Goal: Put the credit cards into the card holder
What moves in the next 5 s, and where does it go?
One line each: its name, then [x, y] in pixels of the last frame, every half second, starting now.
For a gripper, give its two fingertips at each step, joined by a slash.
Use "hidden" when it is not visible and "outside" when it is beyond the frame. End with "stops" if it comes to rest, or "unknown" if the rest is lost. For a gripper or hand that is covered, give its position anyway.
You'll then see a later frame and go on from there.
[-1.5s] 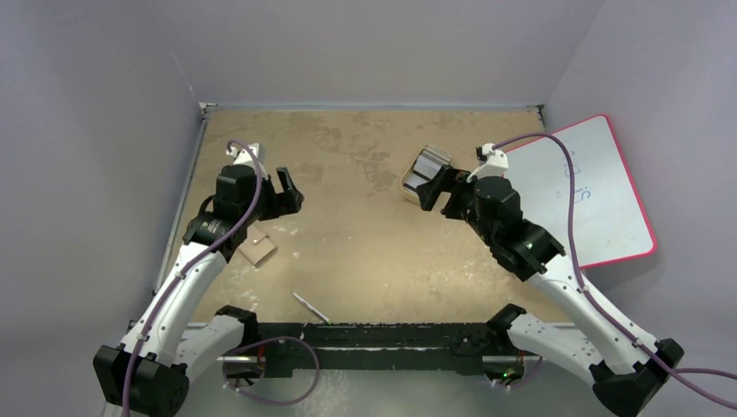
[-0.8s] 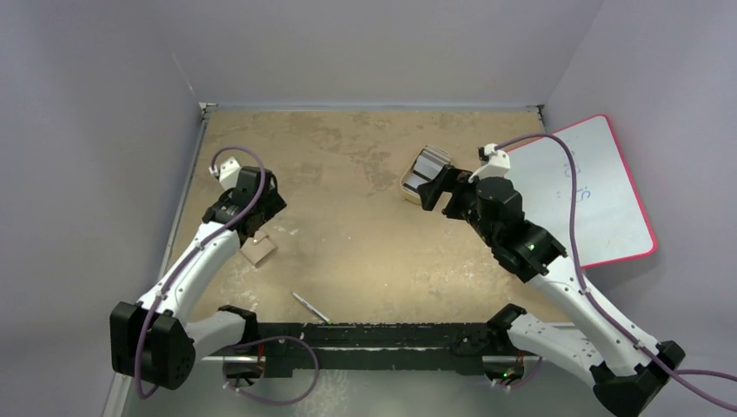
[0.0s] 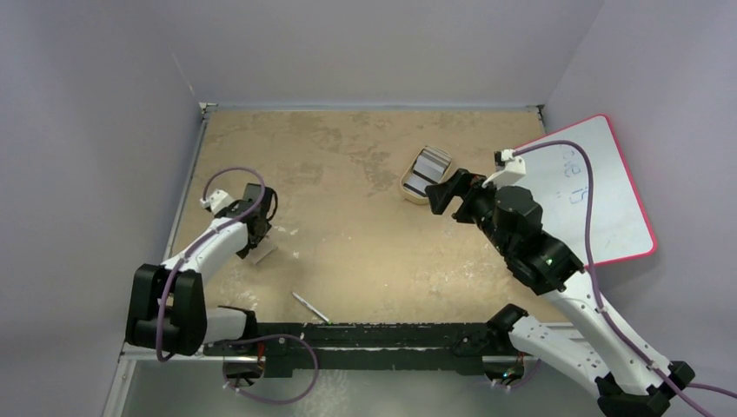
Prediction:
beige card holder with blue sleeves: [257, 247] [301, 241] [346, 235] [362, 233] stops
robot's left gripper: [241, 248]/[255, 232] [269, 237]/[284, 225] [344, 230]/[356, 225] [327, 221]/[342, 211] [283, 194]/[311, 189] [252, 201]/[285, 196] stops
robot's right gripper: [429, 186]/[459, 190] [436, 189]/[467, 194] [447, 192]/[475, 198] [407, 209]/[425, 211] [381, 219]/[394, 219] [353, 219]/[362, 217] [358, 232]/[366, 230] [359, 228]/[369, 226] [362, 229]/[369, 227] [365, 224]/[365, 224] [364, 213]/[364, 213]

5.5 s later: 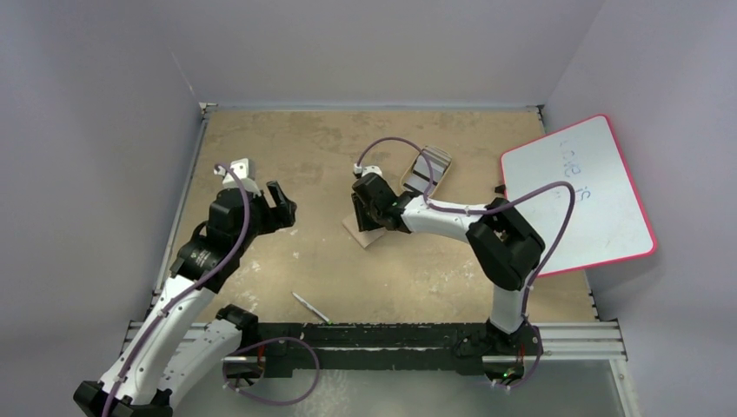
beige card holder with blue sleeves: [364, 228] [362, 227] [362, 228] [367, 235] [362, 242] [359, 245] [366, 244] [372, 242] [374, 243] stops
robot's left gripper: [267, 210]/[294, 204] [268, 210]/[295, 205] [269, 211]/[297, 205] [283, 217]/[308, 210] [309, 234]/[328, 227] [312, 241]/[328, 234] [324, 243]/[339, 236] [331, 246]/[345, 239] [342, 250]/[353, 245] [359, 246]/[361, 245] [359, 246]/[360, 245]
robot's right gripper: [360, 223]/[370, 220] [361, 223]/[371, 220] [366, 221]/[366, 221] [370, 211]/[370, 211] [360, 231]/[360, 231] [370, 229]/[370, 229] [389, 230]/[389, 230] [401, 232]/[401, 232] [403, 237]/[403, 237] [405, 242]/[408, 242] [394, 221]/[408, 223]

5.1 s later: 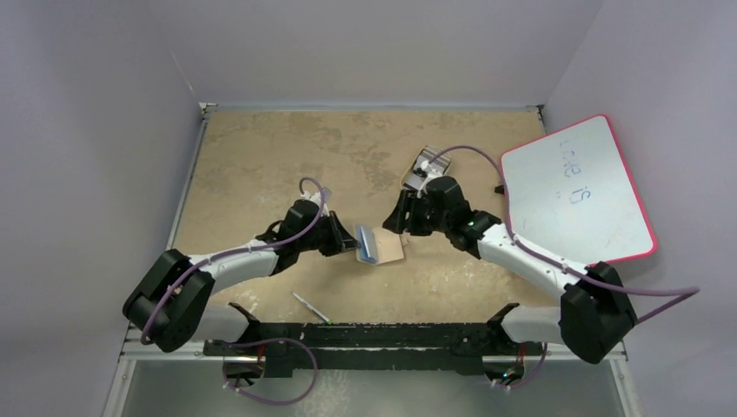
beige card holder with blue sleeves: [379, 245] [376, 246] [372, 249] [372, 250] [373, 249] [375, 249] [376, 249] [368, 252] [361, 256] [365, 259] [370, 262]
robot's left gripper: [359, 245]/[360, 244] [358, 246]/[359, 246] [352, 250]/[353, 249] [345, 251]/[351, 250] [346, 251]/[351, 249] [350, 248]/[357, 246] [358, 244]/[359, 243] [353, 247]/[354, 247] [341, 250]/[342, 250] [344, 252]/[345, 252] [347, 253]/[348, 253]
robot's right gripper: [384, 224]/[399, 225] [363, 241]/[380, 240] [376, 245]/[391, 244] [387, 244]/[394, 244] [389, 240]/[395, 240] [388, 241]/[394, 241] [391, 243]/[397, 243] [380, 200]/[392, 198] [417, 159]/[430, 156] [430, 170]/[445, 159] [426, 168]/[442, 154]

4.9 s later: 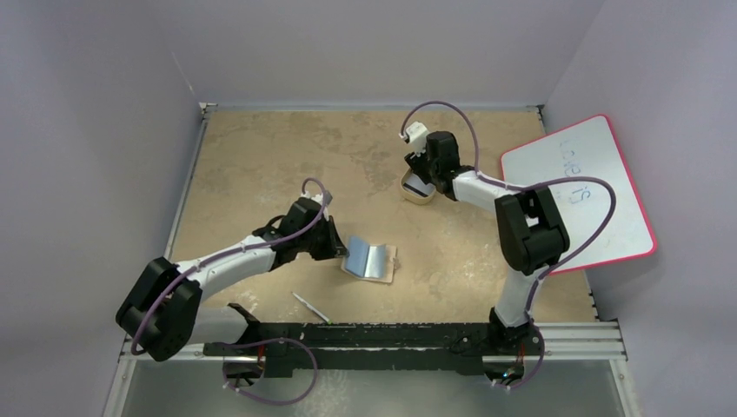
robot's right gripper: [426, 167]/[442, 154] [426, 172]/[441, 158] [431, 165]/[441, 157] [430, 166]/[445, 153] [437, 164]/[447, 156] [440, 160]/[448, 153] [434, 166]/[449, 150] [439, 160]/[444, 154] [443, 155]/[443, 155] [438, 162]/[443, 157] [433, 153]/[454, 132]

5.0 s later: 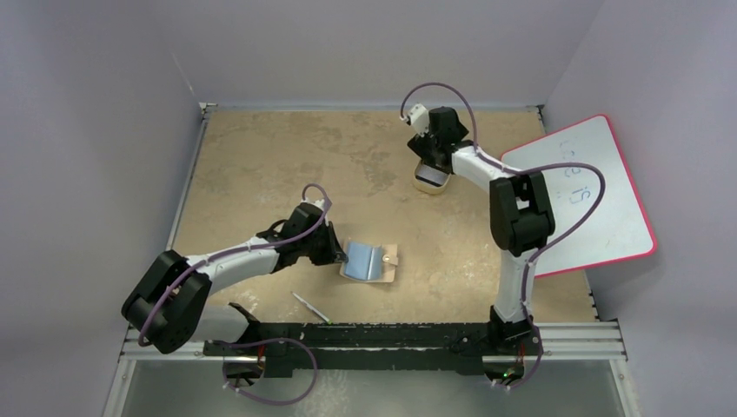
beige card holder with blue sleeves: [370, 262] [370, 263] [371, 263] [371, 263] [371, 263] [372, 263] [372, 262] [373, 261] [375, 259] [378, 251] [376, 246]
beige oval tray of cards: [438, 166] [441, 159] [444, 156] [446, 155] [450, 154] [452, 150] [453, 151] [451, 158] [431, 173] stops
grey credit card with black stripe: hidden hidden hidden hidden hidden hidden hidden [443, 164] [421, 177] [414, 177] [375, 217]
robot's left gripper: [346, 259]/[347, 259] [346, 261]/[347, 261] [349, 260]/[350, 260] [349, 260]/[350, 260] [349, 260]/[350, 260] [349, 260]/[350, 260] [349, 260]/[350, 260] [349, 257]/[350, 257] [352, 254]/[352, 253] [357, 245]/[358, 244] [352, 244]/[354, 244]
robot's right gripper: [434, 152]/[455, 131] [437, 158]/[454, 137] [441, 154]/[457, 136] [449, 150]/[461, 138] [455, 145]/[461, 140] [457, 144]/[457, 144] [447, 153]/[447, 153] [436, 168]/[436, 168] [413, 179]/[413, 179] [410, 166]/[410, 166] [371, 220]/[371, 220]

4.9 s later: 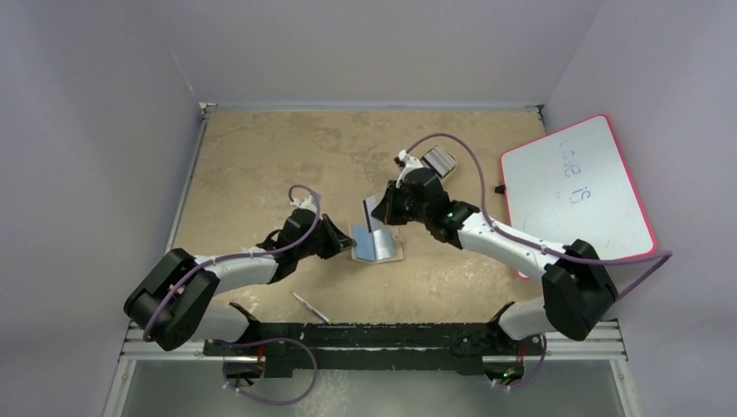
grey credit card with black stripe: [374, 213] [378, 242] [380, 242] [378, 245] [377, 247] [377, 247] [372, 249] stops
robot's left gripper: [354, 243]/[355, 242] [348, 251]/[349, 251] [344, 255]/[347, 254] stops
robot's right gripper: [374, 212]/[374, 212] [375, 239]/[375, 239] [377, 241]/[377, 241] [375, 244]/[375, 244] [374, 245]/[374, 245] [373, 246]/[373, 246] [369, 247]/[370, 247] [373, 242]/[380, 243] [368, 246]/[371, 247] [364, 246]/[366, 247] [367, 250]/[371, 250]

